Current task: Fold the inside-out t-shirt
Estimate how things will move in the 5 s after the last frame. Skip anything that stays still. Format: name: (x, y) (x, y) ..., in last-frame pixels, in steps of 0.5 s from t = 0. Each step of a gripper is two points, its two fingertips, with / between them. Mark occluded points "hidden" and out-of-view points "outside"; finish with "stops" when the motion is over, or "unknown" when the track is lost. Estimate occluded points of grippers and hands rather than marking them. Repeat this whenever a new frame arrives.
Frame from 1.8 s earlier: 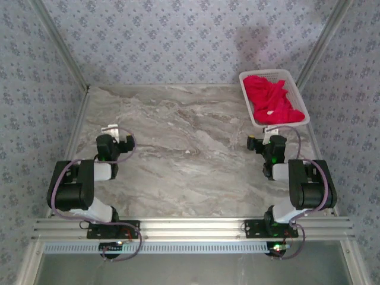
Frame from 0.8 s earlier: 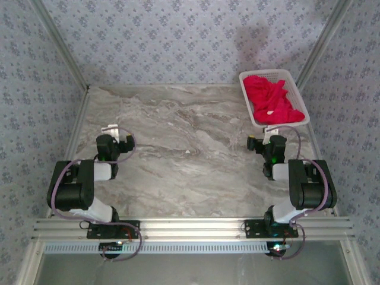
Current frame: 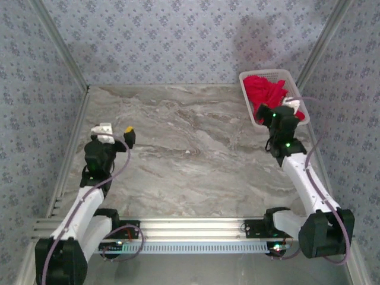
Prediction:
red t-shirt: (271, 101) (271, 101) (271, 101) (271, 101) (271, 100) (267, 98) (253, 97) (234, 106) (202, 150) (198, 159) (197, 156)
robot's left gripper: (107, 127)/(129, 127) (95, 152)/(114, 141) (94, 153)/(112, 141) (92, 153)/(110, 140) (92, 157)/(109, 144) (99, 156)/(116, 144) (133, 140)/(150, 135) (140, 139)/(157, 136) (139, 143)/(156, 141) (160, 158)/(175, 157) (175, 153)/(175, 153)
robot's right gripper: (266, 107)/(288, 116) (273, 94)/(286, 109) (267, 100)/(277, 110) (273, 113)/(275, 115) (267, 108)/(267, 108) (266, 86)/(266, 86) (278, 38)/(278, 38) (235, 30)/(235, 30) (194, 94)/(207, 99) (210, 142)/(222, 145) (204, 159)/(204, 159)

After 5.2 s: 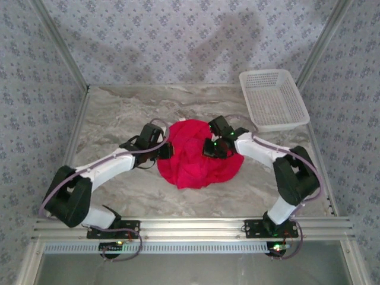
red t-shirt: (197, 155) (208, 142) (190, 119) (190, 132) (190, 146) (188, 142) (179, 122) (175, 123) (177, 137) stops
robot's left gripper: (172, 151)/(172, 151) (161, 136)/(161, 136) (142, 106)/(142, 106) (147, 121)/(147, 121) (139, 132)/(139, 132) (135, 134)/(135, 134) (94, 108)/(94, 108) (73, 86)/(73, 86) (106, 104)/(110, 98) (118, 153)/(125, 146) (123, 171)/(130, 163)
robot's right gripper: (205, 154)/(205, 154) (214, 126)/(214, 126) (216, 102)/(216, 102) (199, 88)/(209, 92) (215, 147)/(230, 149) (221, 164)/(224, 165) (240, 111)/(240, 111) (247, 106)/(247, 106) (233, 87)/(242, 91) (219, 154)/(230, 155) (212, 170)/(223, 172)

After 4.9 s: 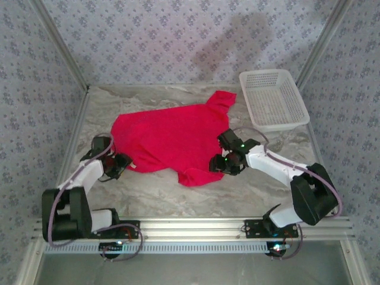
red t-shirt: (178, 140) (173, 132) (169, 124) (166, 122) (172, 144) (175, 158) (174, 157) (175, 155) (178, 151) (178, 150) (176, 144)
robot's left gripper: (123, 171)/(129, 163) (125, 160)/(125, 160) (98, 114)/(98, 114) (64, 76)/(64, 76) (84, 77)/(84, 77) (109, 114)/(120, 104) (129, 148)/(138, 139) stops
robot's right gripper: (212, 170)/(223, 172) (212, 174)/(214, 174) (233, 120)/(233, 120) (250, 100)/(250, 100) (247, 84)/(247, 84) (221, 101)/(231, 107) (201, 114)/(212, 117) (202, 110)/(202, 110) (204, 64)/(213, 71) (197, 130)/(210, 135) (201, 125)/(213, 130)

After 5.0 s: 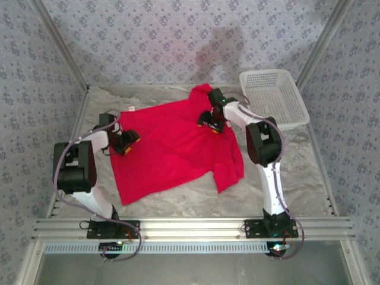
red t-shirt: (176, 144) (188, 142) (189, 142) (188, 143) (188, 143) (188, 143) (188, 143) (188, 143) (189, 142) stops
robot's left gripper: (131, 149)/(139, 140) (175, 171)/(185, 167) (161, 144)/(170, 138) (154, 165)/(163, 160) (151, 152)/(160, 147) (137, 159)/(145, 153) (138, 161)/(145, 156) (137, 161)/(144, 157) (147, 156)/(155, 153) (171, 168)/(180, 172) (178, 173)/(186, 178)
robot's right gripper: (201, 125)/(213, 130) (191, 100)/(204, 108) (200, 133)/(213, 138) (202, 114)/(212, 117) (206, 140)/(212, 140) (188, 181)/(196, 178) (188, 189)/(192, 187) (188, 188)/(189, 188) (186, 179)/(186, 179) (198, 171)/(198, 171) (198, 170)/(198, 170)

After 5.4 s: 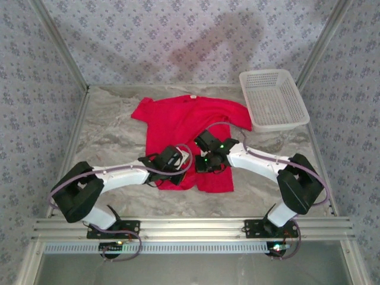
red t-shirt: (190, 139) (191, 138) (191, 137) (192, 137) (191, 137) (191, 137) (191, 137) (194, 137) (197, 137) (198, 138) (200, 136)
robot's left gripper: (182, 175)/(182, 175) (184, 157)/(184, 157) (178, 155)/(178, 155) (175, 153)/(175, 153) (174, 153)/(174, 153) (179, 157)/(191, 170) (190, 157)/(198, 166) (175, 146)/(175, 146) (197, 145)/(197, 145) (196, 140)/(196, 140) (192, 127)/(192, 127)
robot's right gripper: (199, 169)/(199, 169) (198, 167)/(209, 166) (187, 173)/(204, 169) (202, 166)/(210, 165) (204, 168)/(204, 168) (207, 153)/(207, 153) (210, 153)/(210, 153) (228, 148)/(228, 148) (241, 116)/(241, 116) (228, 143)/(232, 145) (192, 143)/(199, 145)

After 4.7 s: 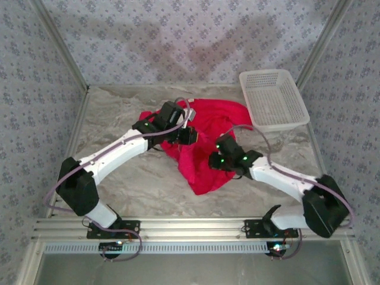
red t-shirt: (198, 138) (201, 135) (195, 132) (186, 129) (180, 139) (173, 148) (172, 145) (176, 125) (197, 139) (201, 145) (200, 146)
robot's left gripper: (196, 137)/(196, 137) (188, 123)/(188, 123) (177, 118)/(177, 118) (147, 116)/(147, 116) (147, 137)/(147, 137) (149, 131)/(149, 131) (148, 131)/(148, 131) (124, 114)/(124, 114) (146, 147)/(147, 145) (178, 138)/(188, 146) (197, 147)/(202, 155)
robot's right gripper: (211, 160)/(213, 161) (183, 128)/(195, 134) (186, 136)/(186, 136) (194, 111)/(194, 111) (213, 124)/(213, 124) (176, 126)/(191, 128) (175, 126)/(175, 126) (201, 87)/(201, 87) (231, 158)/(231, 158) (230, 152)/(230, 152) (232, 152)/(232, 152)

